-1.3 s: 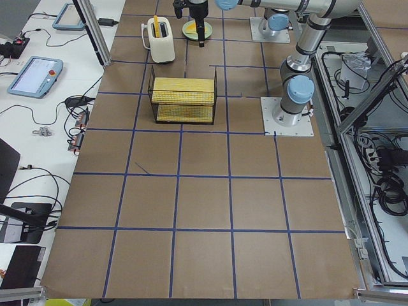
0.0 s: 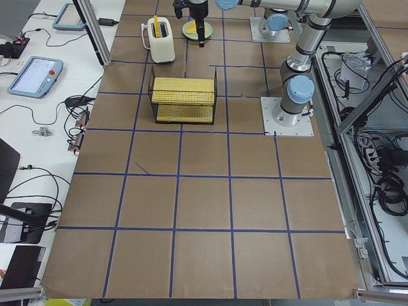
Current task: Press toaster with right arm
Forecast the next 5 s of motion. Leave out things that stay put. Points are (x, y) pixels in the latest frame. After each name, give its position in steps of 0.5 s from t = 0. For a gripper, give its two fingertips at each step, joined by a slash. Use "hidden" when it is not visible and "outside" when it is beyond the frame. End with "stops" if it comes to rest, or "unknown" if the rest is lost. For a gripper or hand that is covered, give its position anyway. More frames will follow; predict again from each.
left gripper: outside outside outside (156, 10)/(158, 10) (156, 13)/(158, 13) (155, 18)/(157, 18) (154, 21)/(156, 21) (154, 23)/(156, 23) (154, 25)/(156, 25) (154, 25)/(156, 25) (154, 19)/(156, 19)

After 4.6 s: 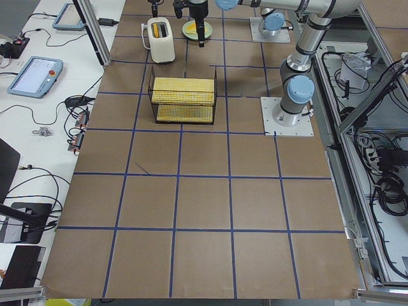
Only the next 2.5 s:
left gripper: (154, 25)/(156, 25) (154, 16)/(156, 16) (153, 7)/(155, 7) outside outside outside

